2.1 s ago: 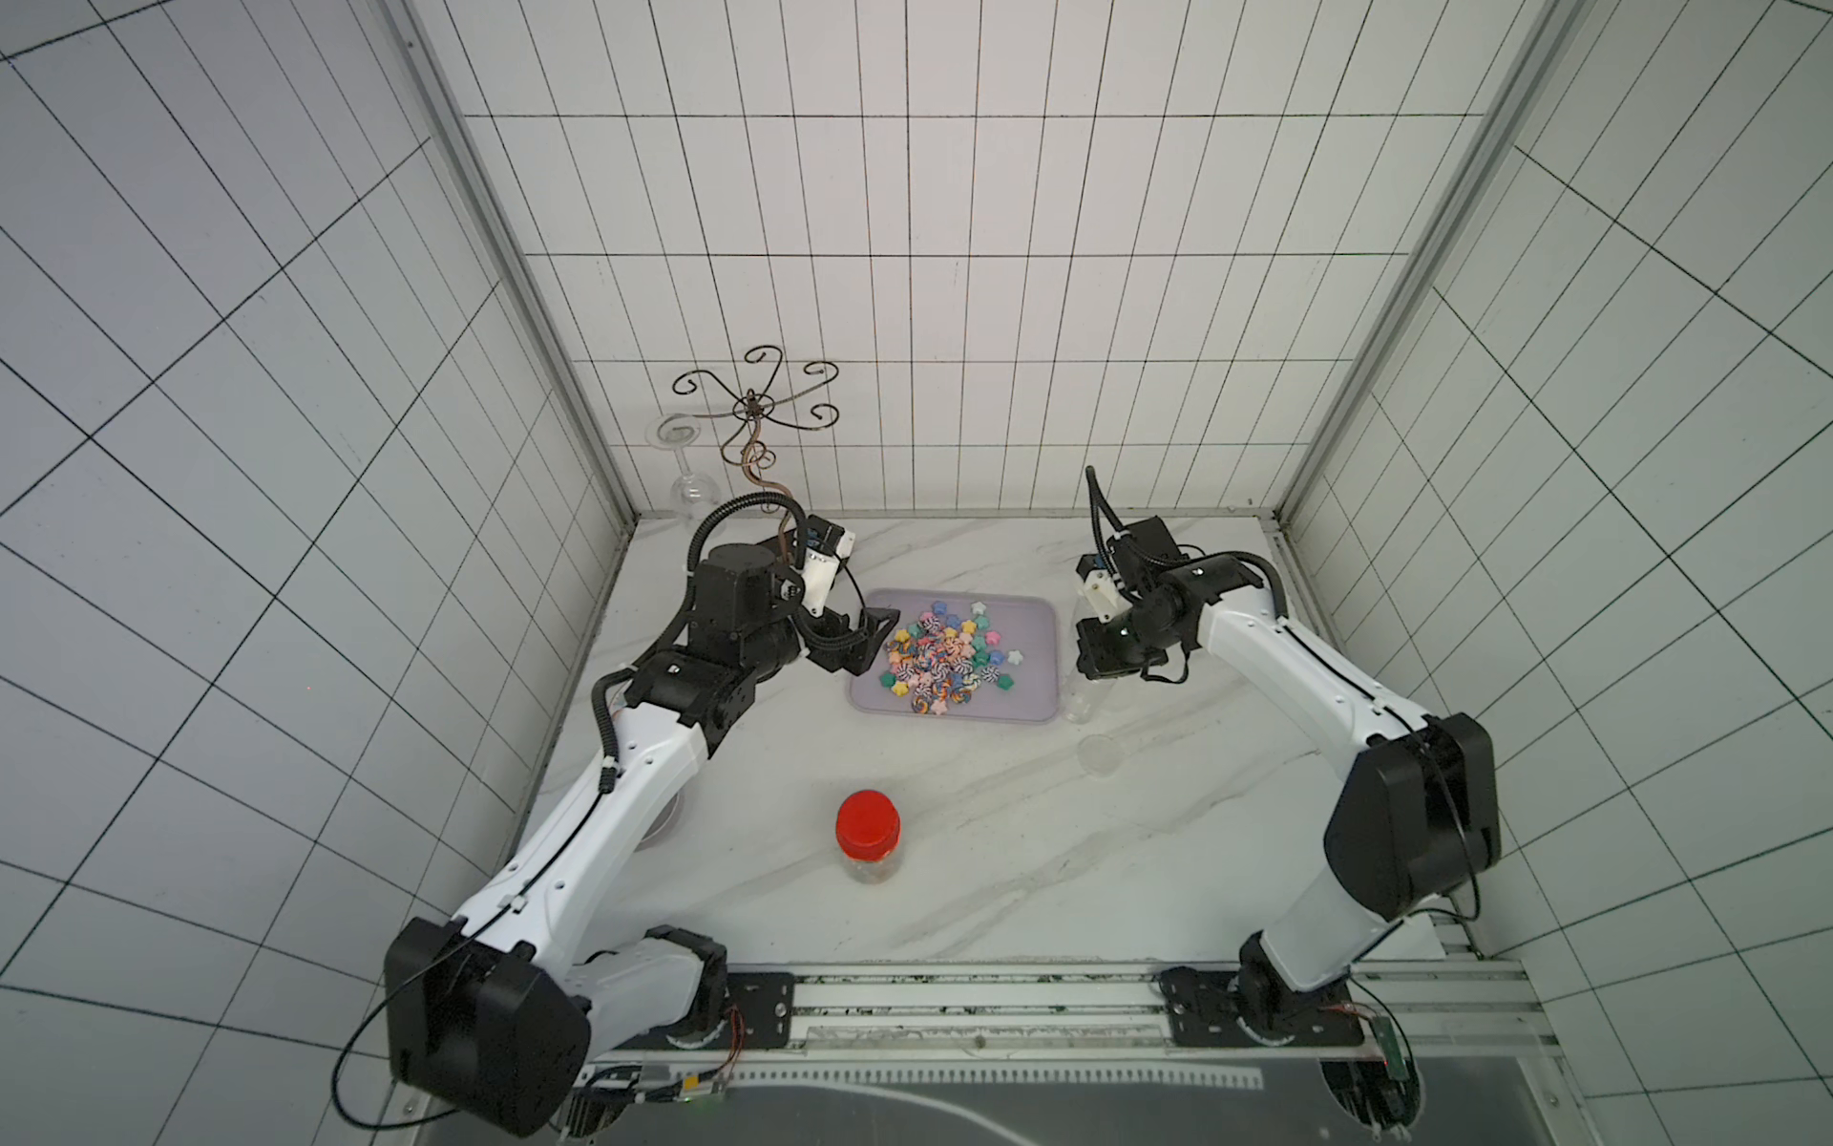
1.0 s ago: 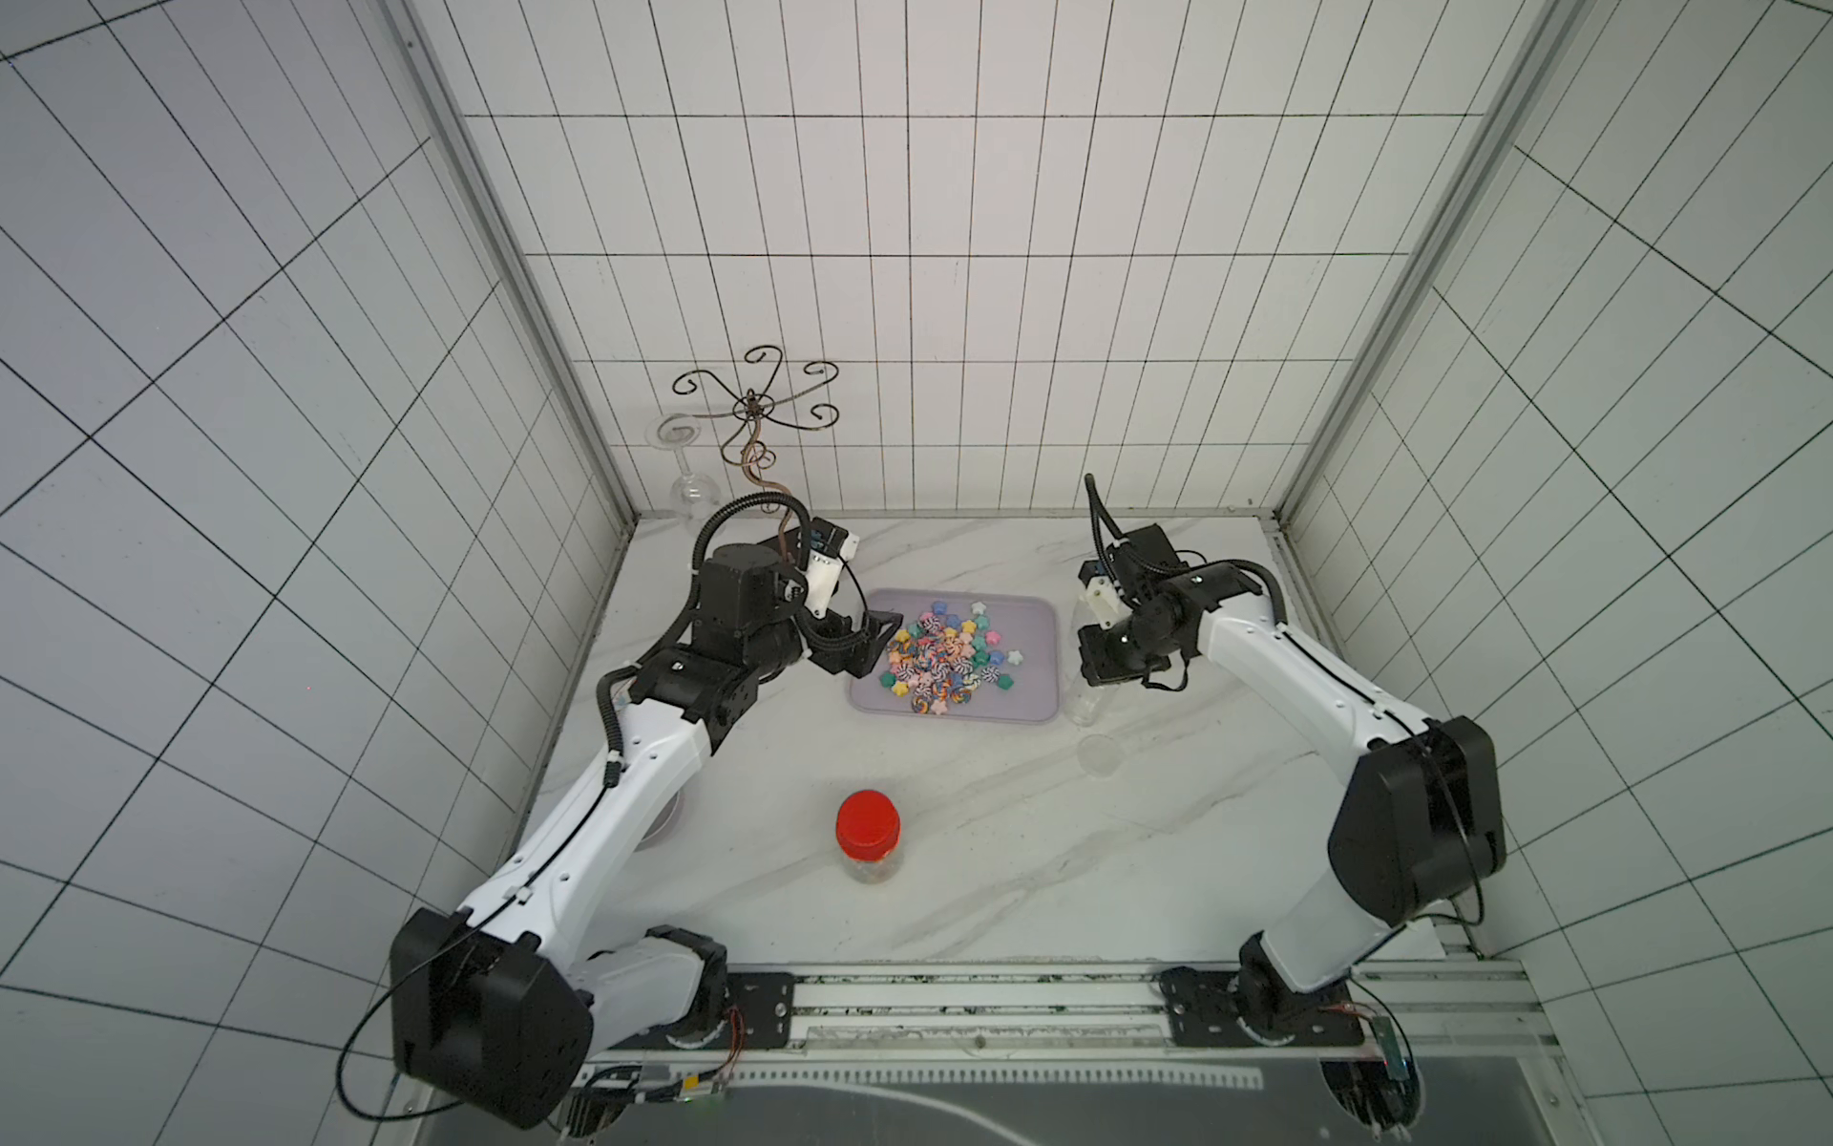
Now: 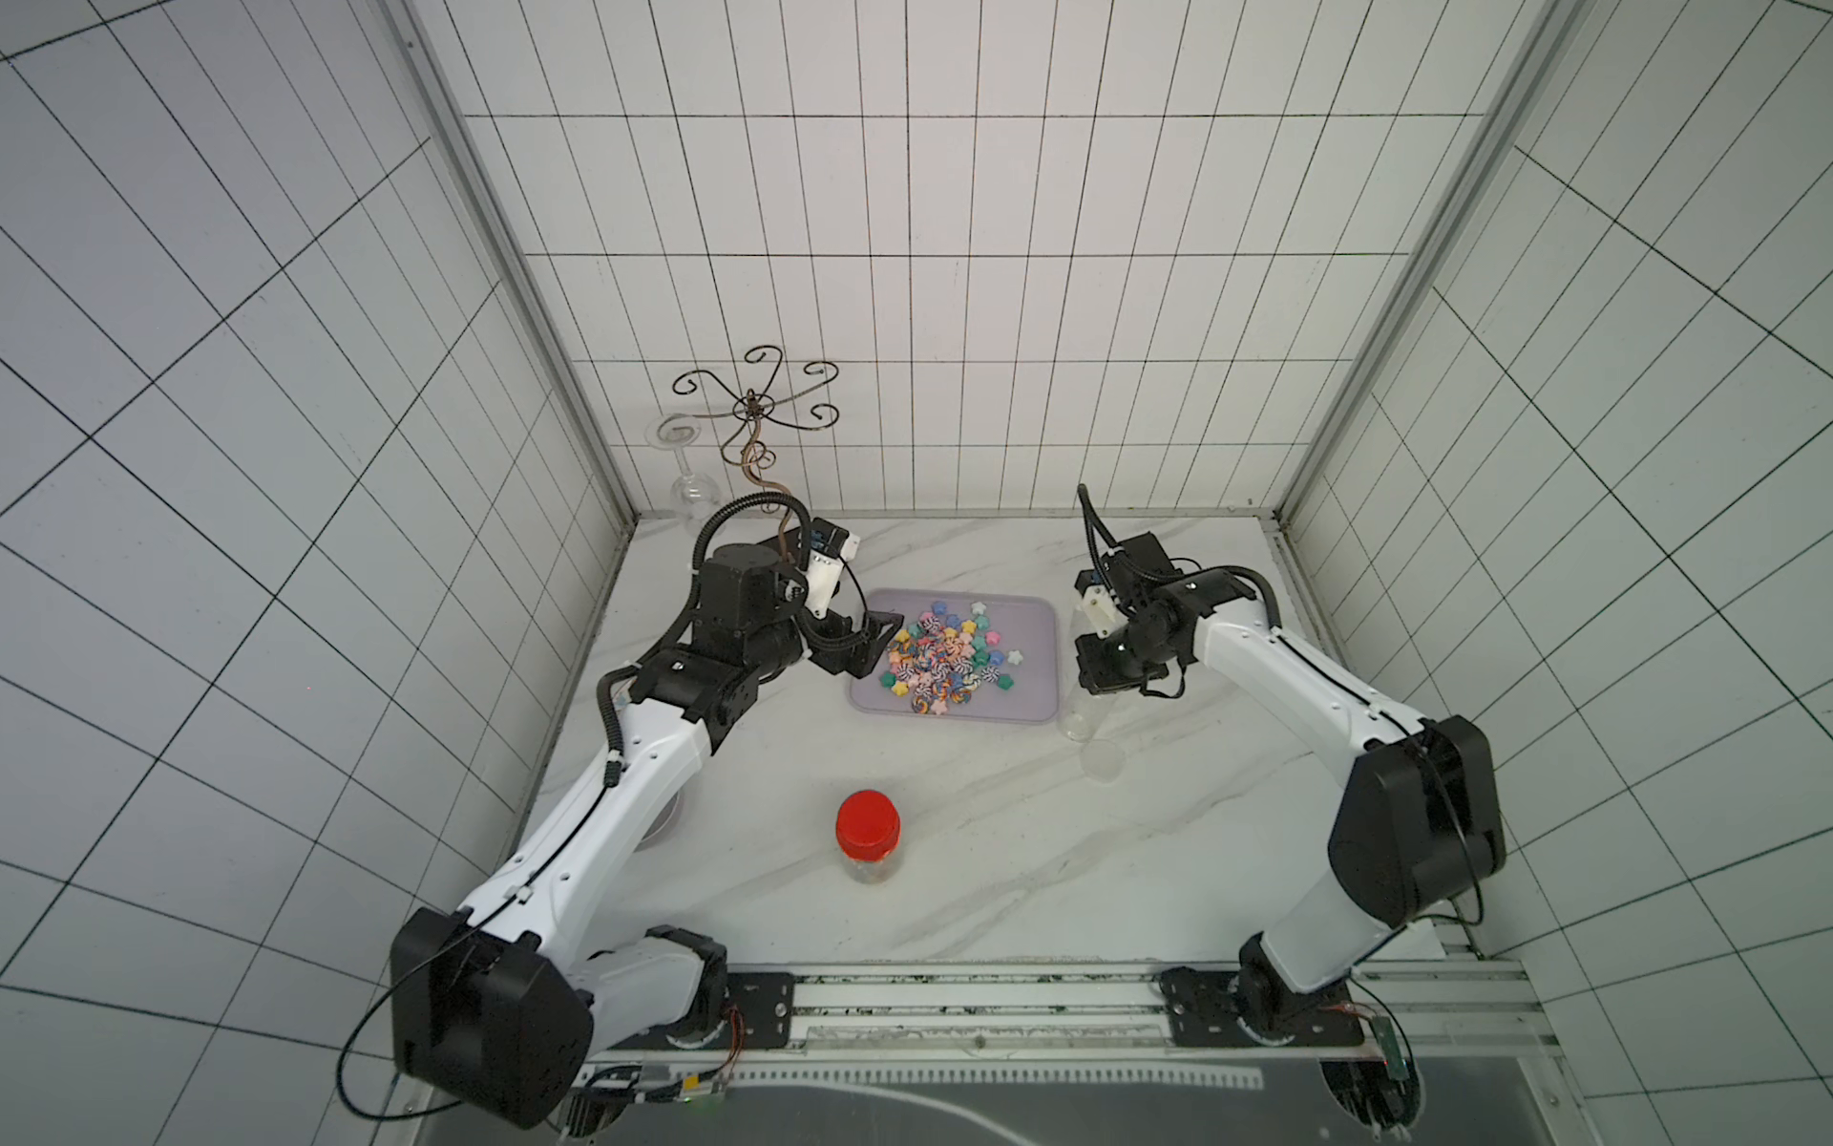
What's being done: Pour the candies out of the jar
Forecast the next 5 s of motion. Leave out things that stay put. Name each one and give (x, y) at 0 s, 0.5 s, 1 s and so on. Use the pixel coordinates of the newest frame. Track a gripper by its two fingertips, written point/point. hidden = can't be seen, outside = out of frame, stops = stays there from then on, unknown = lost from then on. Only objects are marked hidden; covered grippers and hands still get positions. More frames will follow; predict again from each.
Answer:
robot's left gripper: (840, 588)/(900, 621) (841, 590)/(900, 621) (818, 577)/(881, 598) (804, 573)/(865, 581) (809, 608)/(867, 617) stops
robot's right gripper: (1079, 683)/(1087, 682) (1072, 685)/(1090, 682) (1043, 674)/(1089, 658) (909, 805)/(951, 751) (861, 866)/(905, 804) (839, 851)/(886, 790) (842, 827)/(888, 772) (835, 837)/(880, 782) stops

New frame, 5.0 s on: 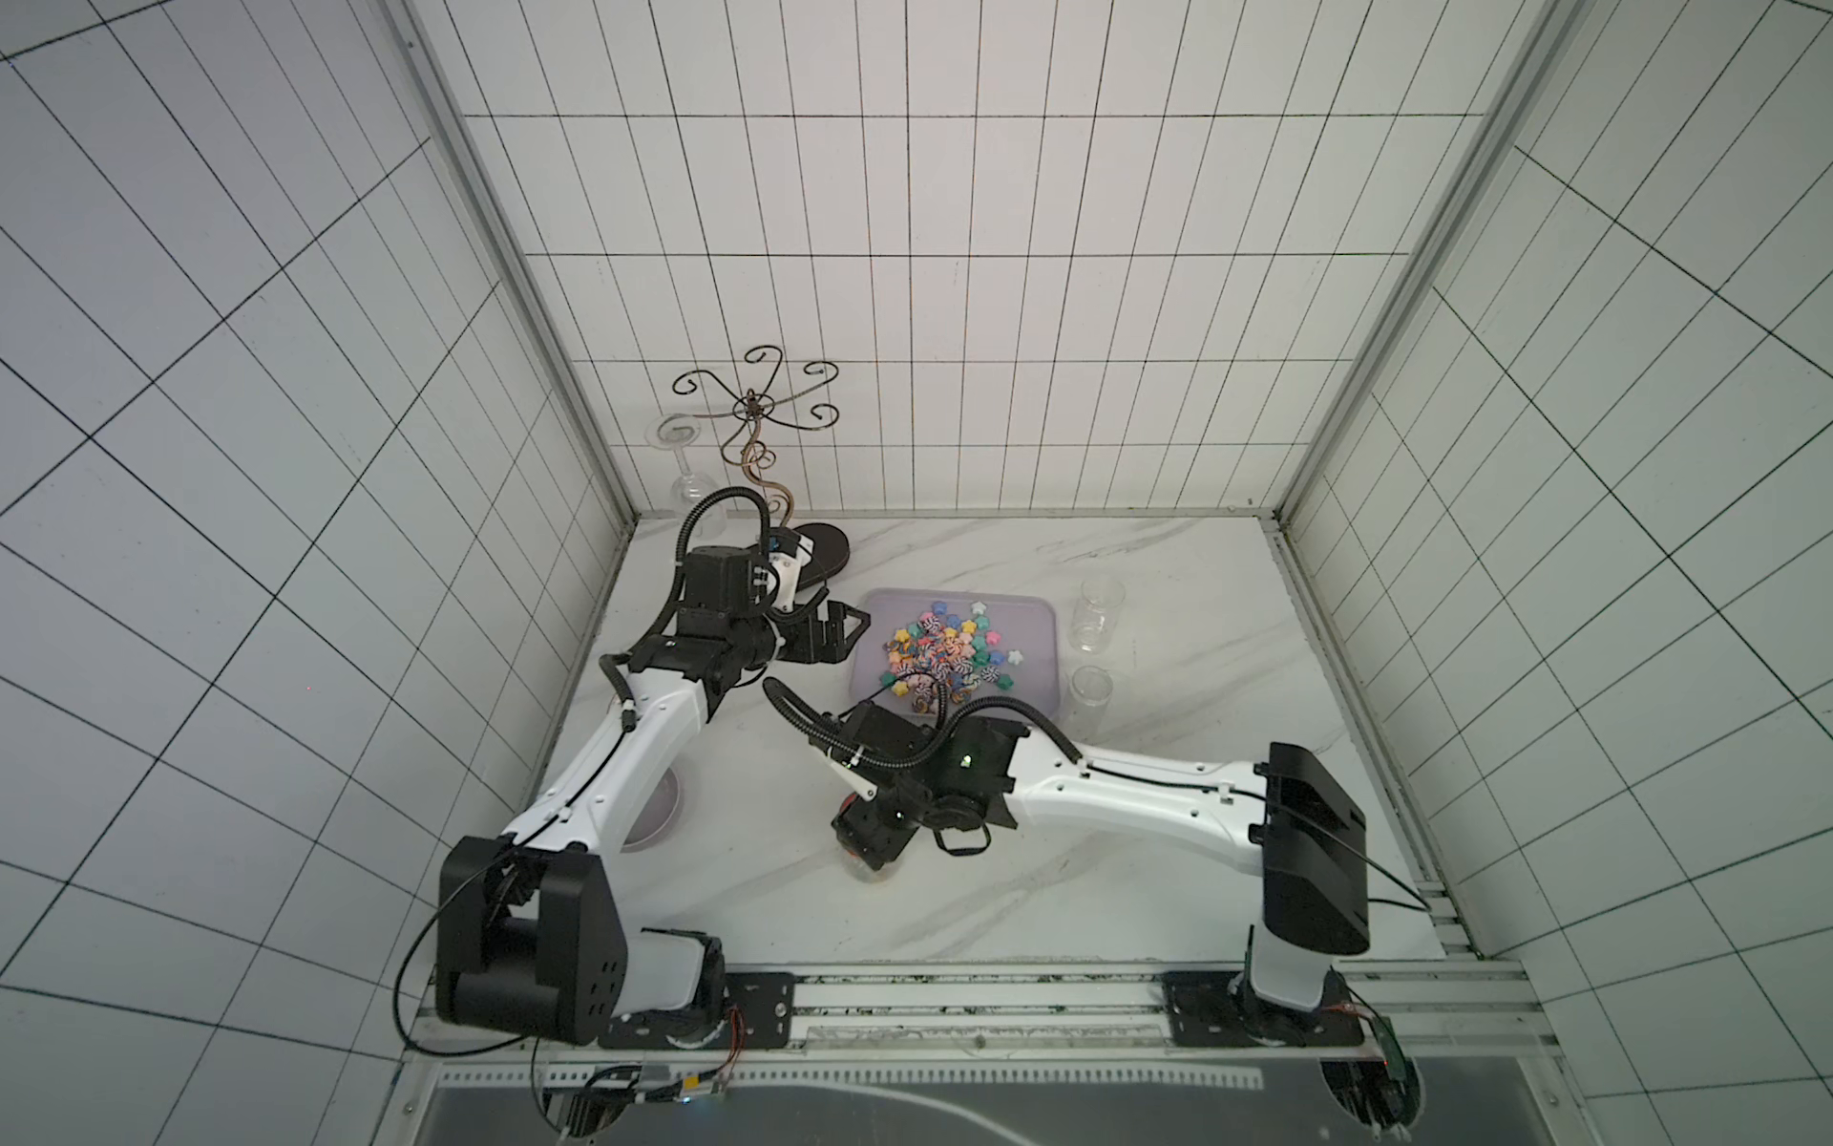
clear plastic candy jar: (871, 845) (875, 840) (937, 773) (1022, 696) (1010, 696) (997, 668) (989, 660) (982, 656) (980, 656) (976, 653) (981, 674)
red jar lid: (868, 825) (875, 816) (946, 746) (1048, 668) (1041, 662) (1028, 636) (1020, 630) (1014, 626) (1011, 625) (1009, 621) (1018, 651)
robot's left gripper: (812, 617)/(868, 621) (813, 617)/(868, 621) (820, 619)/(873, 623) (891, 636)/(926, 672) (940, 637)/(962, 697) (953, 652)/(967, 708) (965, 662)/(972, 713) (970, 666)/(975, 708) (970, 667)/(975, 704) (956, 652)/(973, 692) (949, 674)/(973, 726)
robot's right gripper: (844, 836)/(881, 792) (853, 832)/(887, 791) (936, 744)/(974, 716) (1031, 665)/(1066, 652) (1027, 659)/(1051, 655) (1021, 626)/(1036, 624) (1014, 614)/(1025, 614) (1001, 617)/(1011, 615) (1000, 616)/(1010, 614) (998, 617)/(1017, 616) (1032, 608)/(1052, 621)

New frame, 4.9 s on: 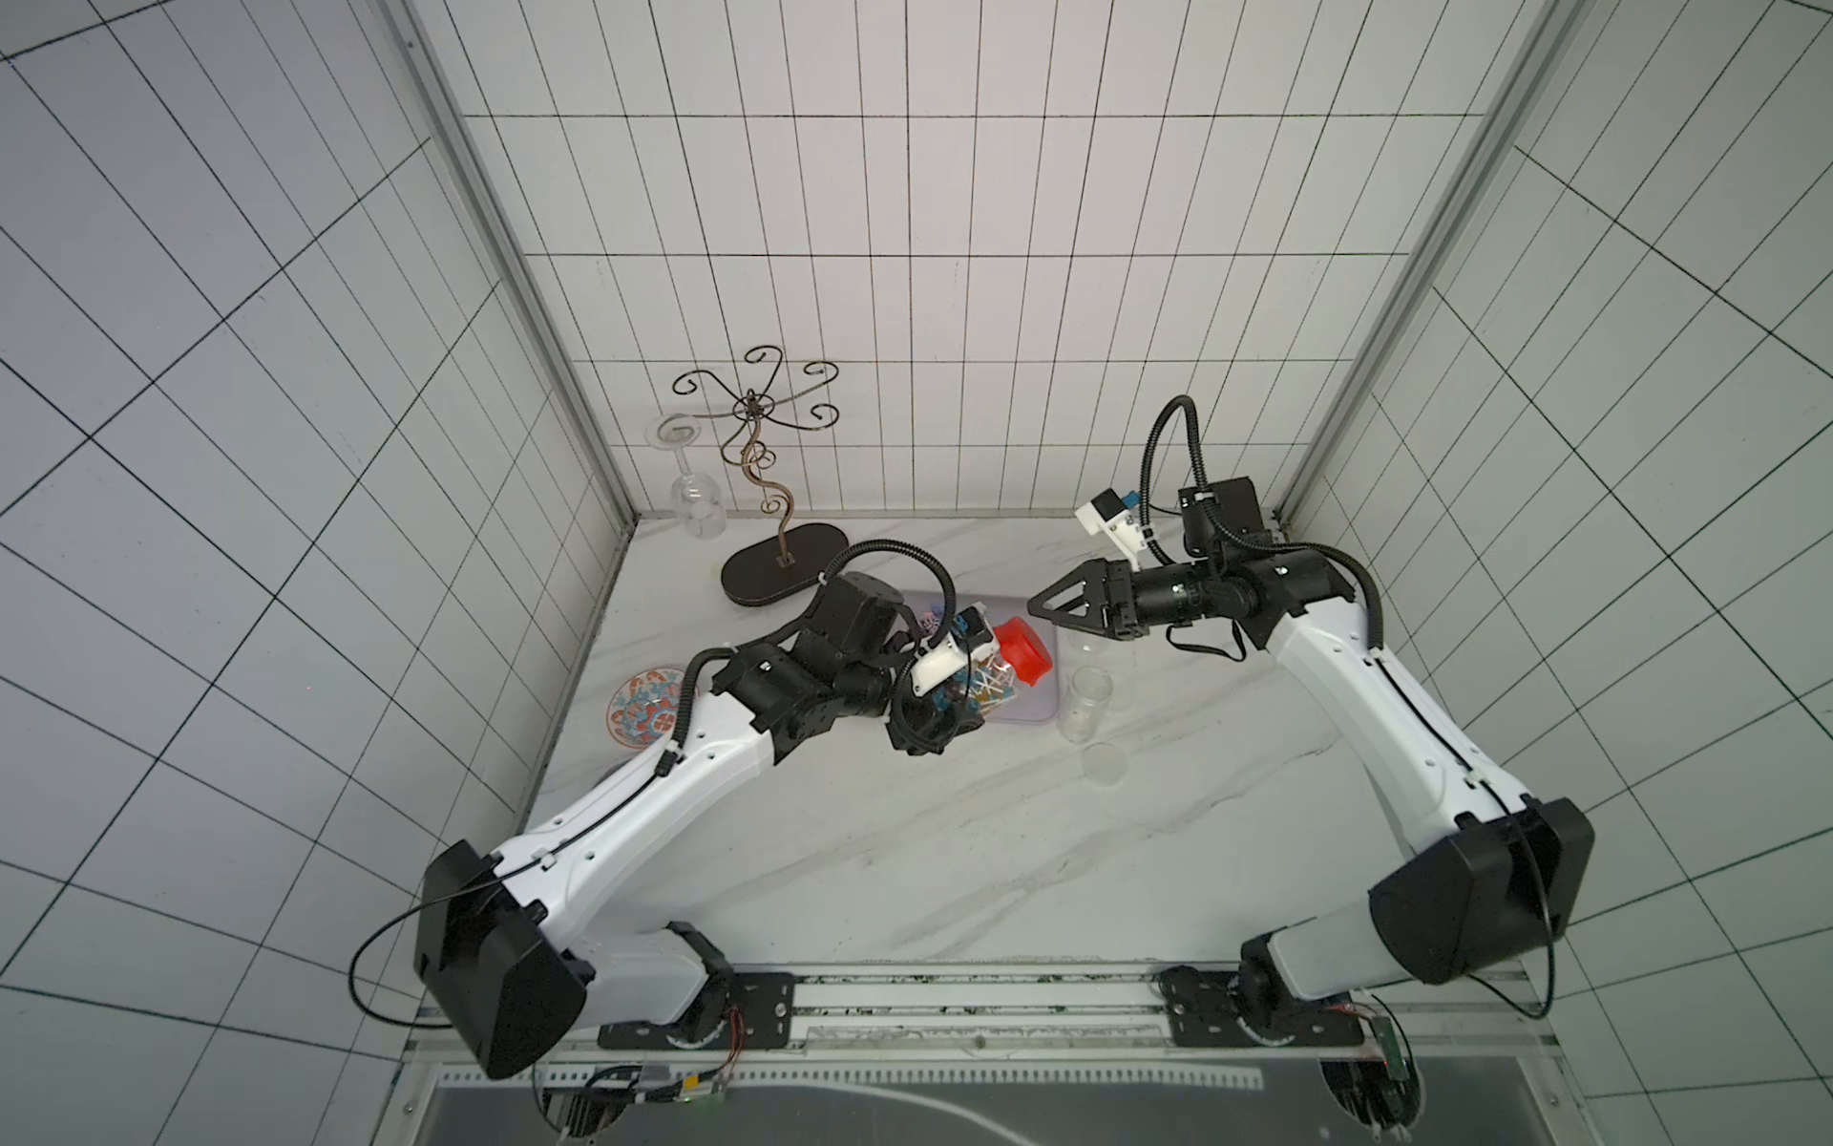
clear plastic candy jar: (985, 673) (953, 675) (938, 676) (938, 676) (941, 676) (952, 671) (964, 664) stops
red jar lid: (1022, 650) (992, 653) (979, 653) (979, 653) (981, 655) (989, 650) (1000, 641) (1013, 635) (1006, 617) (1014, 632) (1010, 634)
robot's left gripper: (955, 670)/(978, 721) (912, 664)/(940, 716) (904, 664)/(931, 716) (905, 665)/(931, 718) (909, 668)/(935, 720) (912, 668)/(939, 720) (938, 663)/(960, 711) (951, 650)/(962, 696) (938, 628)/(956, 674) (944, 649)/(969, 701) (931, 640)/(959, 691)
robot's right gripper: (1029, 607)/(1051, 618) (1030, 611)/(1049, 634) (984, 635)/(1007, 661) (972, 642)/(995, 666) (970, 650)/(985, 665) (972, 653)/(986, 661) (995, 649)/(999, 634) (1011, 653)/(1012, 622) (1005, 640)/(1013, 623) (1040, 577)/(1052, 594) (1019, 599)/(1038, 623)

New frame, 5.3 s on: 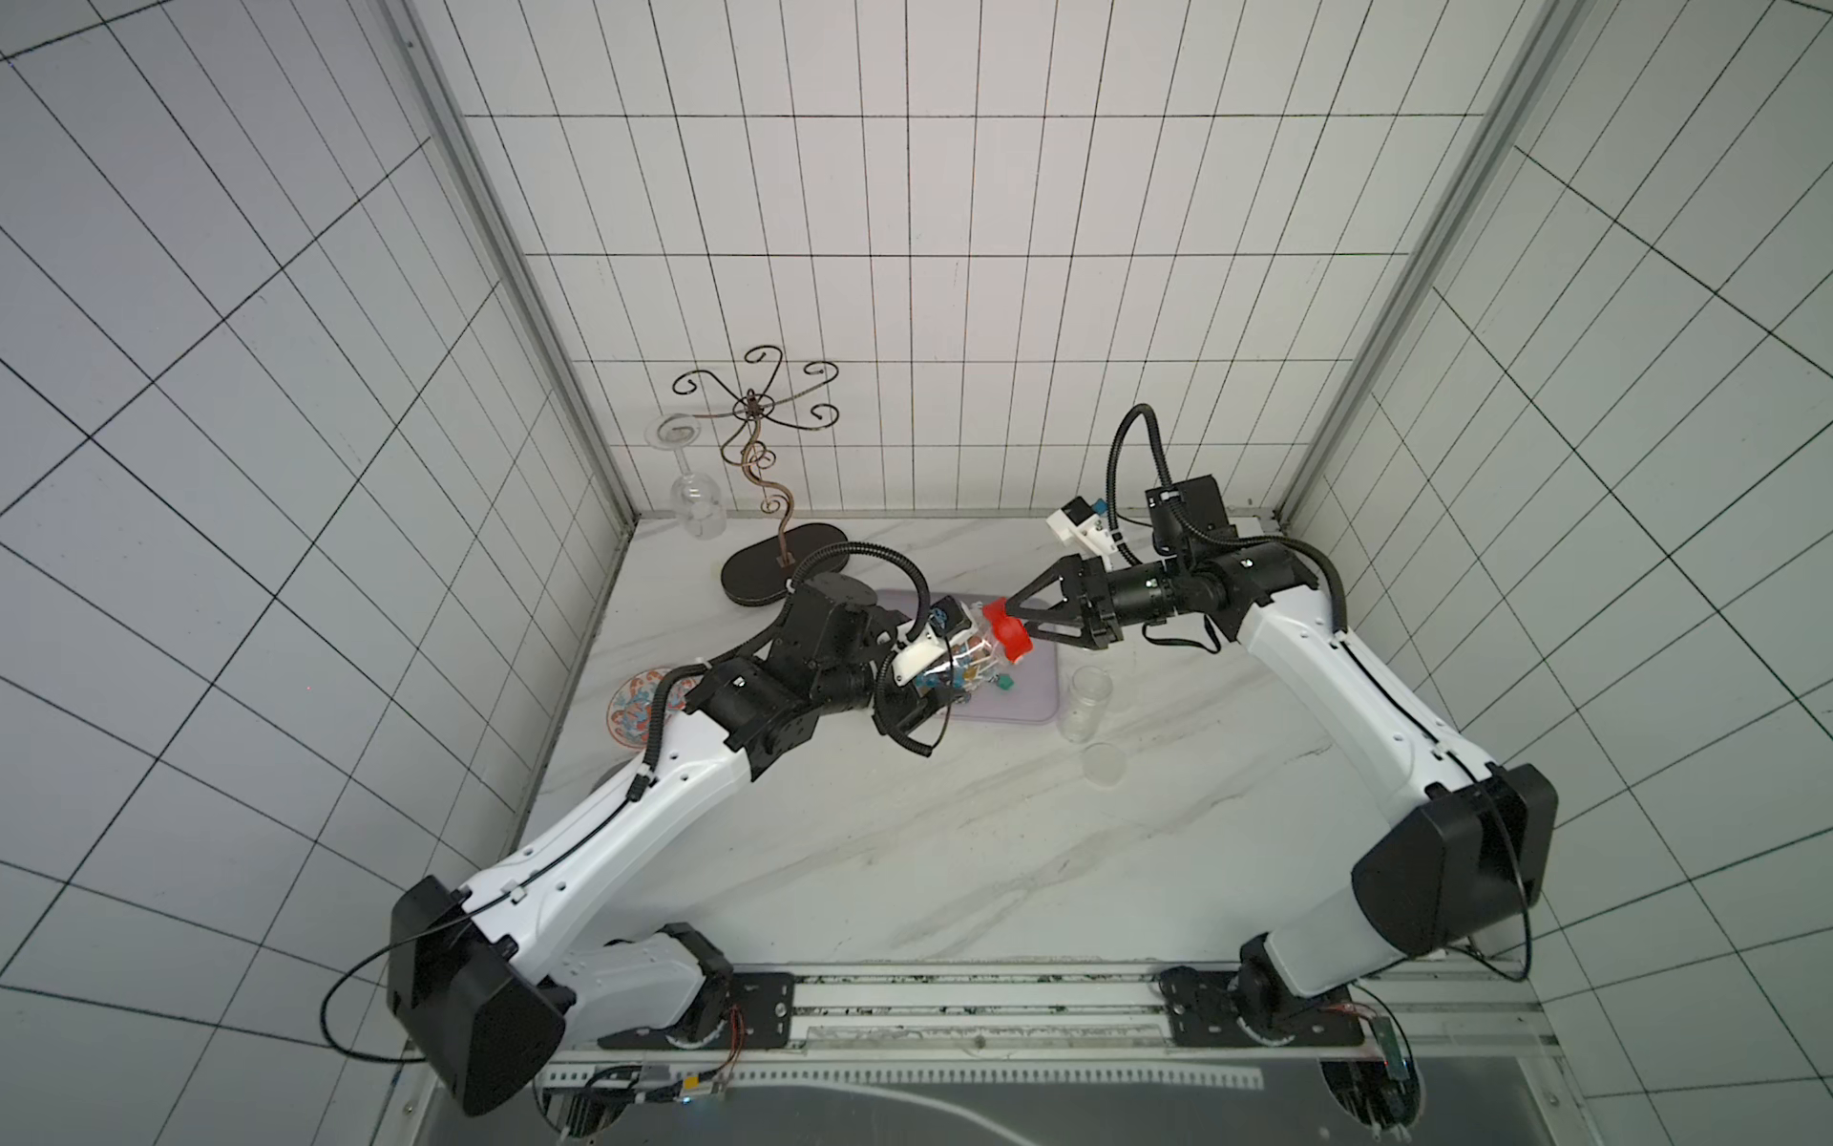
robot's right gripper: (1009, 606)/(1027, 628) (1001, 608)/(1018, 628) (995, 614)/(1013, 635) (997, 618)/(1010, 634) (1008, 629)/(1016, 632) (1034, 645)/(1029, 622) (1041, 645)/(1031, 612) (1041, 639)/(1026, 604) (1049, 615)/(1038, 597) (1084, 584)/(1074, 599) (1064, 618)/(1064, 645)

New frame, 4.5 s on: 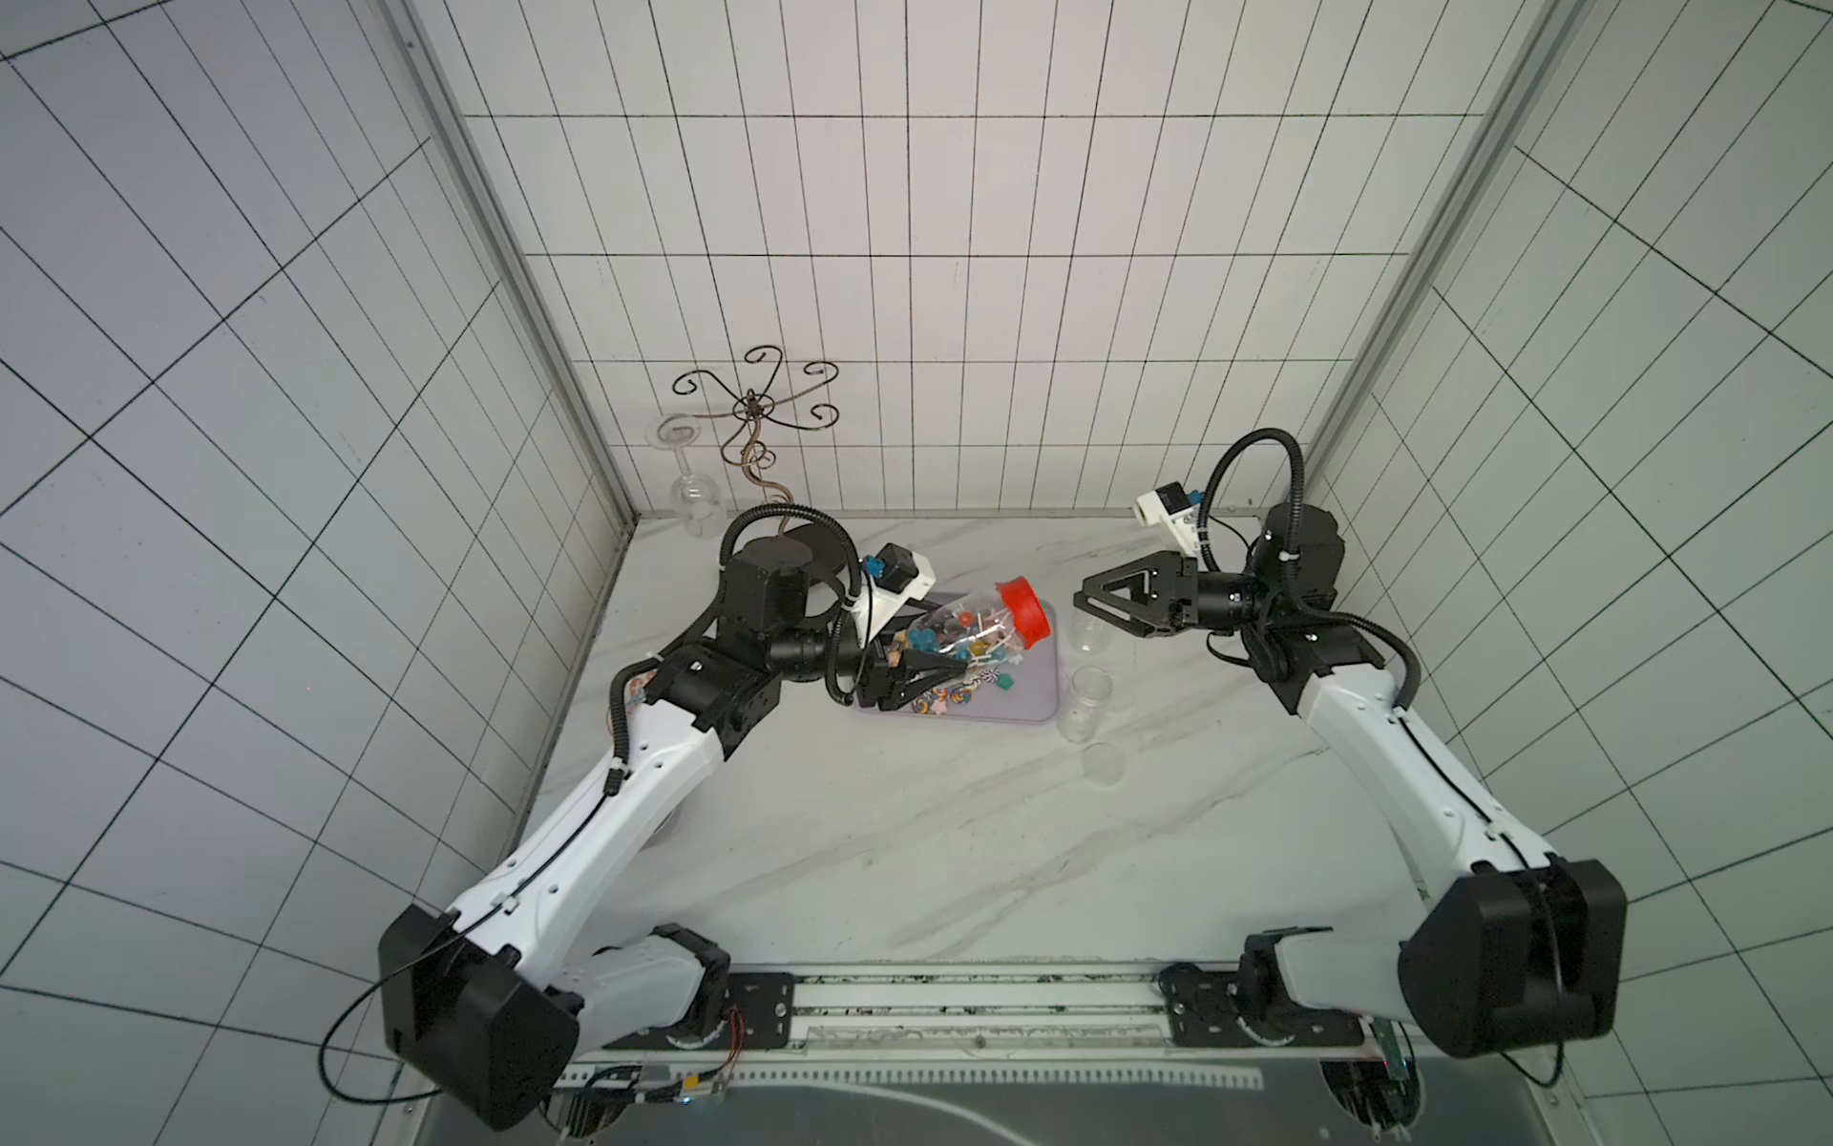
red jar lid: (1022, 610) (1029, 637) (1031, 644) (1031, 639) (1035, 634) (1039, 627) (1046, 622) (1062, 615) (1079, 606) (1096, 598) (1113, 645)
robot's left gripper: (944, 615)/(964, 665) (954, 645)/(977, 701) (950, 643)/(973, 699) (952, 641)/(975, 697) (957, 638)/(982, 690) (969, 628)/(990, 676) (972, 630)/(987, 675) (975, 623)/(988, 671) (972, 620)/(986, 668) (962, 614)/(979, 661) (939, 600)/(960, 643)
robot's right gripper: (1084, 584)/(1074, 598) (1064, 618)/(1064, 645) (1033, 633)/(1035, 661) (1027, 633)/(1028, 654) (1029, 630)/(1030, 643) (1043, 629)/(1036, 613) (1051, 637)/(1038, 608) (1059, 628)/(1046, 598) (1072, 607)/(1061, 582) (1088, 588)/(1099, 583) (1118, 637)/(1151, 637)

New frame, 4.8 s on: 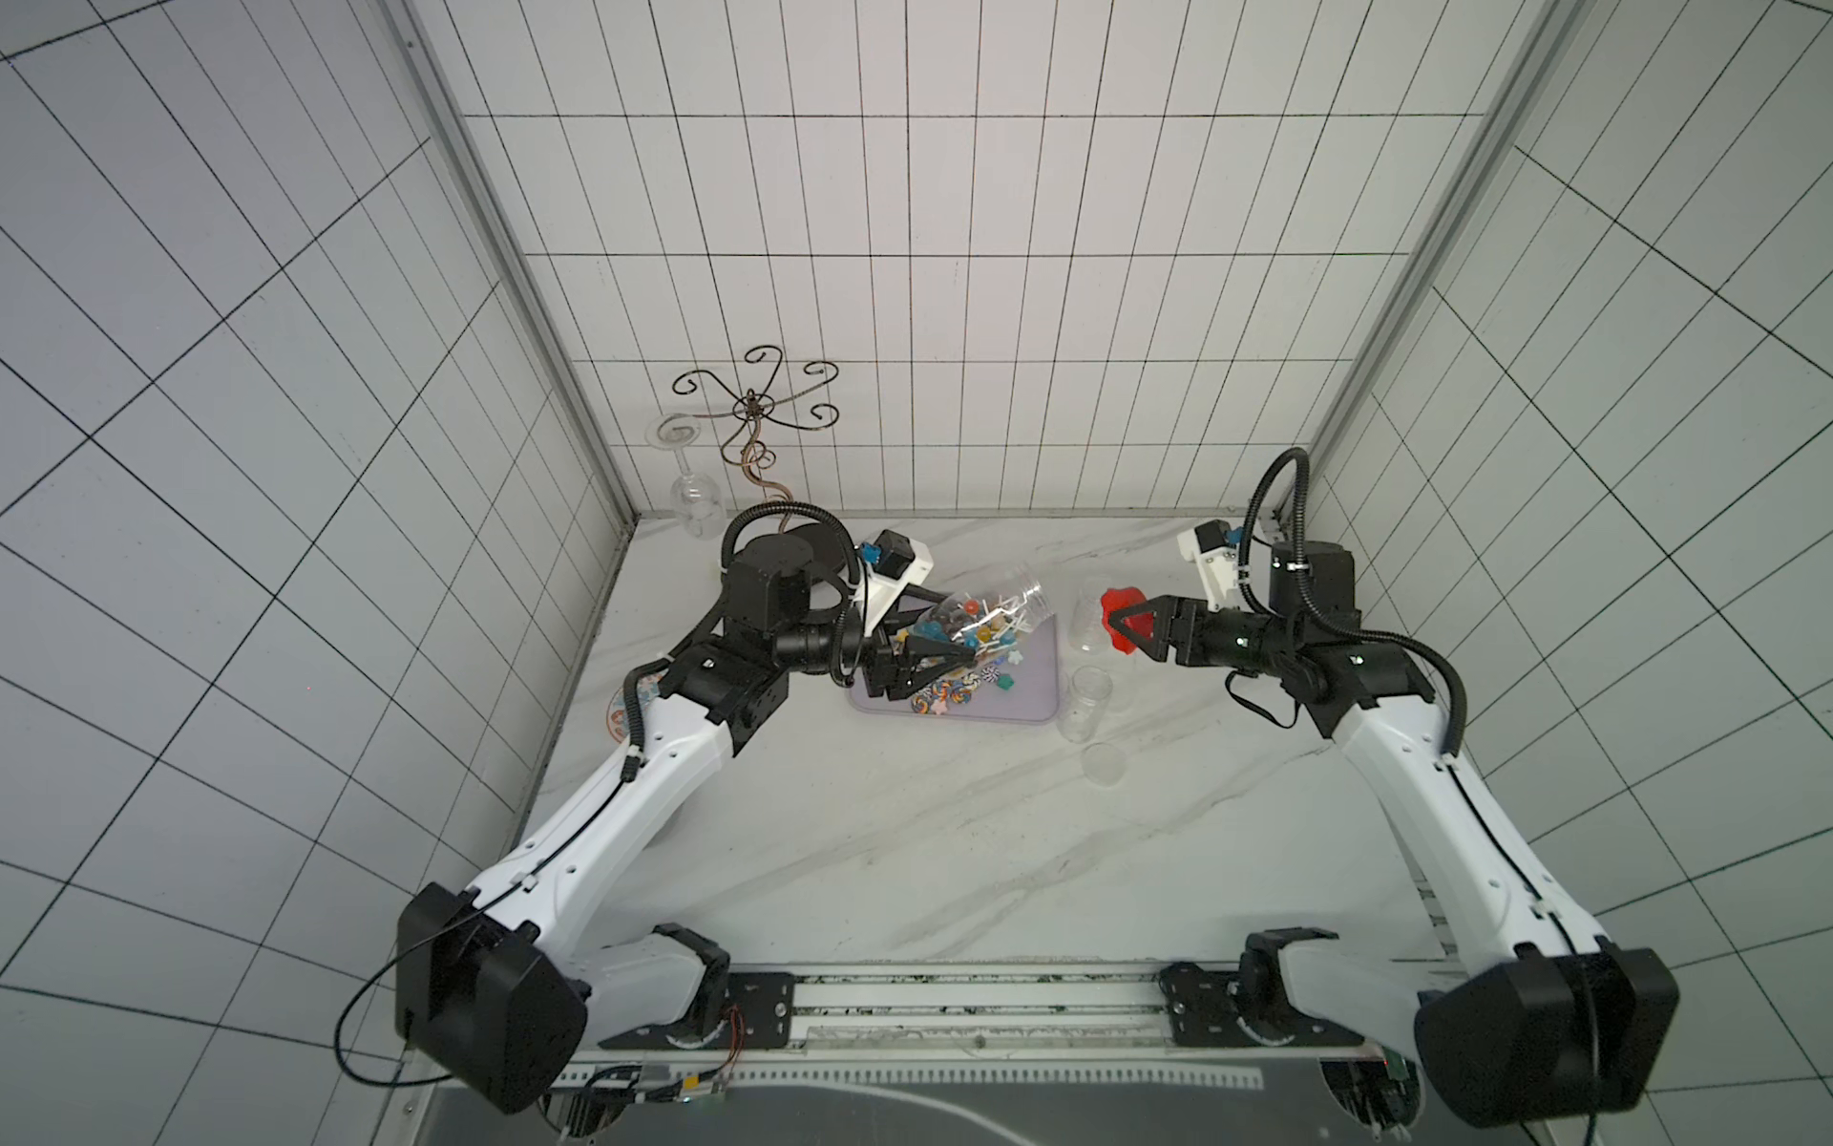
clear plastic candy jar: (977, 627) (954, 618) (931, 609) (923, 612) (917, 618) (916, 631) (924, 647) (929, 658) (938, 658) (949, 659) (951, 647)
red jar lid: (1126, 619) (1088, 698) (1050, 777) (1038, 790) stops
robot's left gripper: (952, 607)/(971, 652) (920, 589)/(944, 629) (900, 586)/(928, 621) (892, 602)/(922, 635) (883, 611)/(916, 640) (882, 627)/(915, 652) (892, 643)/(925, 667) (896, 666)/(931, 686) stops
robot's right gripper: (1112, 617)/(1141, 620) (1056, 743)/(1089, 733) (1030, 798)/(1070, 785) (1019, 799)/(1061, 784) (1015, 804)/(1067, 782) (1016, 750)/(1070, 734) (1068, 666)/(1119, 658) (1085, 662)/(1133, 657) stops

